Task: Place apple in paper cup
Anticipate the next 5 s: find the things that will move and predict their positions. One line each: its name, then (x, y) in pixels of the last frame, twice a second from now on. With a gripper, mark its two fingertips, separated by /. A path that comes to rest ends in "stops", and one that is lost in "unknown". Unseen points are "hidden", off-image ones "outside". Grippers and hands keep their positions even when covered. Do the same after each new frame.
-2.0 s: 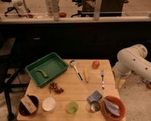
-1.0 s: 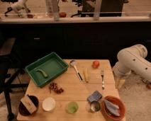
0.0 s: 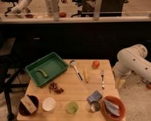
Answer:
robot's right gripper: (117, 88)/(112, 71) (116, 87)/(109, 71) (114, 84)/(99, 73) (114, 83)/(97, 75) (111, 79)/(94, 72) (106, 74)/(89, 69) (102, 70)/(86, 67) (100, 65)/(85, 62) (101, 63)/(86, 60) (100, 63)/(85, 60) (102, 65)/(87, 63)

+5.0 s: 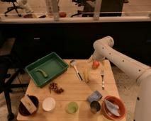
red apple: (96, 65) (96, 65) (96, 65) (96, 65) (96, 65) (96, 64) (96, 64) (96, 64) (96, 63) (94, 65) (90, 68)
robot's right gripper: (102, 65)/(87, 63) (104, 66)/(90, 64) (105, 65)/(91, 63) (105, 66)/(92, 64) (104, 66)/(91, 64) (103, 65)/(90, 64) (101, 65)/(89, 65) (98, 65)/(93, 65) (96, 64)/(95, 64) (94, 66)/(94, 66) (90, 69)/(89, 69)

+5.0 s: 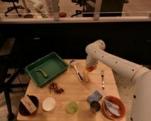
red apple: (90, 68) (85, 73) (83, 75) (81, 76) (77, 78) (71, 81) (65, 86) (60, 90) (56, 93) (54, 96) (52, 97)
robot's right gripper: (90, 69)/(89, 69) (85, 73)/(84, 73) (82, 76)/(81, 76) (82, 76)/(81, 76) (79, 78)/(78, 78) (71, 81)/(70, 81) (65, 85)/(64, 86) (59, 90)/(58, 91) (56, 94)/(55, 95) (54, 97)/(53, 98) (51, 98)/(50, 98)

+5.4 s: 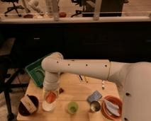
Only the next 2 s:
red apple: (51, 97) (50, 101) (49, 102) stops
robot's right gripper: (50, 99)/(49, 99) (49, 102)/(48, 102) (48, 104)/(47, 104) (48, 104)/(47, 104) (53, 103)/(41, 106)

